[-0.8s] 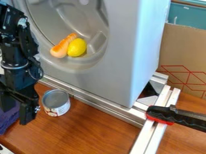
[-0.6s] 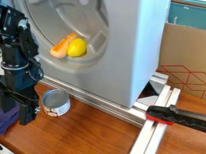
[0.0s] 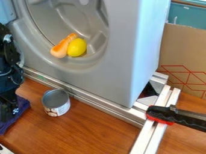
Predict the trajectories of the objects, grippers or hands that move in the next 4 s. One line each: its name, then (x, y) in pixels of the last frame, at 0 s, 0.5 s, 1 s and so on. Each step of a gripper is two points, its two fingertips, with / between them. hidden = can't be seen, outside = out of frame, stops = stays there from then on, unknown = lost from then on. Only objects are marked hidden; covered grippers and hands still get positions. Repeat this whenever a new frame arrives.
purple cloth: (1, 111) (1, 111) (1, 111) (5, 115) (12, 119) (24, 125) (41, 133) (57, 142) (65, 150)
black robot gripper: (0, 110)/(5, 122) (0, 107)/(2, 118) (0, 105)/(2, 116) (0, 111)/(5, 123) (3, 115)/(15, 127) (13, 121)/(28, 134) (30, 130)/(46, 143) (47, 141)/(64, 151) (55, 150)/(73, 153)

